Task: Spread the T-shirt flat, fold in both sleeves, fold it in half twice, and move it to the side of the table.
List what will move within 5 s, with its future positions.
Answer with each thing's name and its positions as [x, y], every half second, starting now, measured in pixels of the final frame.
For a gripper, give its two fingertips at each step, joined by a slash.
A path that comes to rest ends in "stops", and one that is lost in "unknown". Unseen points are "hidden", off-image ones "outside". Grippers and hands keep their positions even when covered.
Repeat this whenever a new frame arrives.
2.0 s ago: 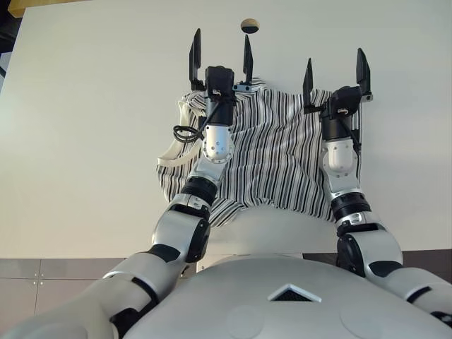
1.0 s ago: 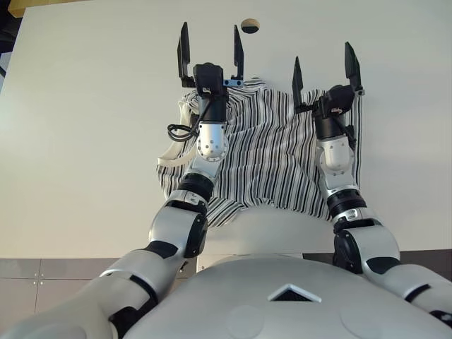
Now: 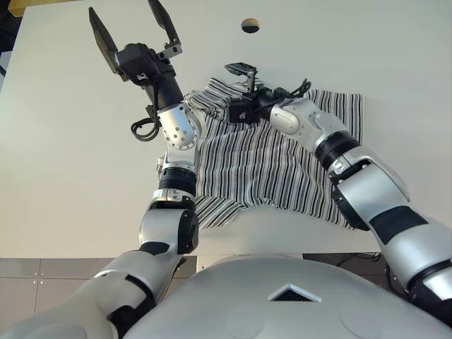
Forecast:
black-and-white striped T-shirt: [262, 153] [282, 142] [316, 126] [318, 125] [306, 128] [283, 127] [272, 129] [264, 138] [258, 150] [256, 154] [256, 154]
left gripper: [90, 7]/[146, 0] [110, 8]/[165, 0] [138, 3]/[192, 13] [196, 36]/[224, 64] [260, 95]/[254, 127] [261, 92]/[261, 131] [258, 135]/[252, 165] [236, 169]/[227, 195] [204, 106]/[221, 149] [187, 86]/[206, 130] [181, 101]/[184, 136]
right gripper: [223, 105]/[225, 67] [262, 86]/[275, 52] [349, 58]/[387, 26] [346, 83]/[391, 46] [304, 157]/[333, 112] [316, 126]/[364, 66] [335, 82]/[391, 26] [328, 75]/[373, 26] [311, 76]/[349, 25] [307, 81]/[343, 32] [311, 91]/[347, 45]

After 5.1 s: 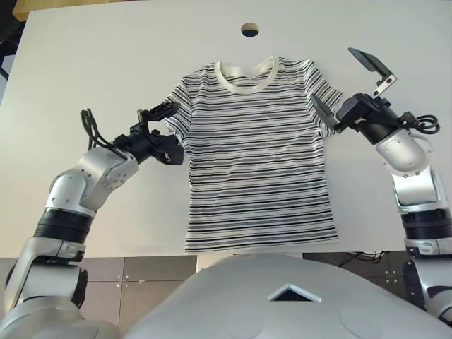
left gripper: [180, 105]/[179, 138] [173, 103]/[174, 127] [166, 102]/[169, 117] [175, 100]/[179, 110] [196, 96]/[199, 107] [216, 93]/[219, 104] [186, 8]/[209, 32] [168, 11]/[195, 32] [178, 22]/[203, 43] [186, 28]/[210, 49] [193, 32]/[216, 52]
right gripper: [311, 93]/[348, 48] [312, 99]/[348, 55] [313, 104]/[349, 62] [312, 106]/[348, 65] [311, 107]/[347, 66] [310, 108]/[346, 67] [378, 59]/[421, 13] [350, 101]/[367, 56] [330, 103]/[336, 67] [330, 101]/[335, 82] [330, 94]/[333, 85]

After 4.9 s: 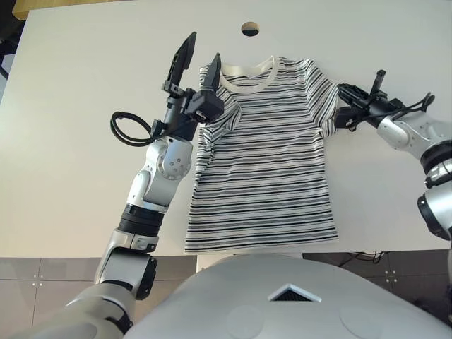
black-and-white striped T-shirt: [261, 155] [260, 157] [260, 158] [259, 159] [259, 159] [260, 159] [260, 158] [260, 142] [261, 113] [262, 103] [260, 101]
left gripper: [195, 32]/[218, 52] [185, 33]/[208, 53] [175, 34]/[199, 53] [173, 80]/[190, 99] [184, 193]/[184, 211] [202, 215]/[200, 230] [212, 229]/[210, 237] [210, 187]/[208, 191] [204, 105]/[204, 110] [199, 65]/[201, 71] [177, 53]/[188, 64]
right gripper: [334, 93]/[338, 85] [312, 96]/[316, 85] [289, 99]/[294, 84] [297, 133]/[300, 116] [350, 215]/[347, 197] [331, 228]/[329, 216] [320, 234]/[318, 227] [322, 181]/[321, 176] [323, 90]/[325, 83] [320, 59]/[324, 51] [307, 72]/[319, 53]

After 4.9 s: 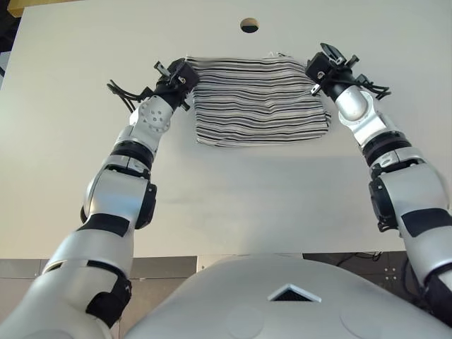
black-and-white striped T-shirt: [260, 101] [258, 101] [258, 123] [257, 146] [259, 163] [268, 161] [273, 160] [273, 160] [272, 162] [269, 168] [267, 144]
left gripper: [185, 59]/[194, 69] [145, 29]/[167, 45] [134, 25]/[159, 39] [122, 22]/[151, 33] [120, 31]/[149, 41] [154, 90]/[172, 105] [191, 142]/[198, 161] [230, 184]/[229, 203] [242, 196]/[239, 208] [237, 203]/[234, 208] [226, 144]/[223, 152]
right gripper: [309, 61]/[321, 43] [297, 114]/[308, 91] [279, 120]/[286, 96] [262, 126]/[265, 101] [256, 133]/[257, 107] [298, 146]/[307, 121] [322, 163]/[332, 140] [318, 187]/[317, 167] [313, 194]/[309, 181] [309, 201]/[306, 196] [310, 163]/[308, 157]

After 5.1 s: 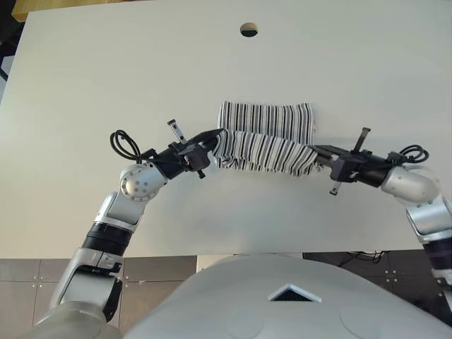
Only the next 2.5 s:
black-and-white striped T-shirt: [266, 138] [268, 126] [266, 122] [264, 105] [266, 101] [318, 75]
left gripper: [224, 129]/[221, 138] [230, 114]/[227, 124] [225, 87]/[234, 109] [190, 77]/[209, 84] [160, 51]/[180, 53] [138, 38]/[159, 38]
right gripper: [311, 153]/[309, 146] [309, 121]/[309, 110] [303, 111]/[306, 93] [306, 82]/[318, 75] [266, 108]/[274, 97] [306, 90]/[313, 81]

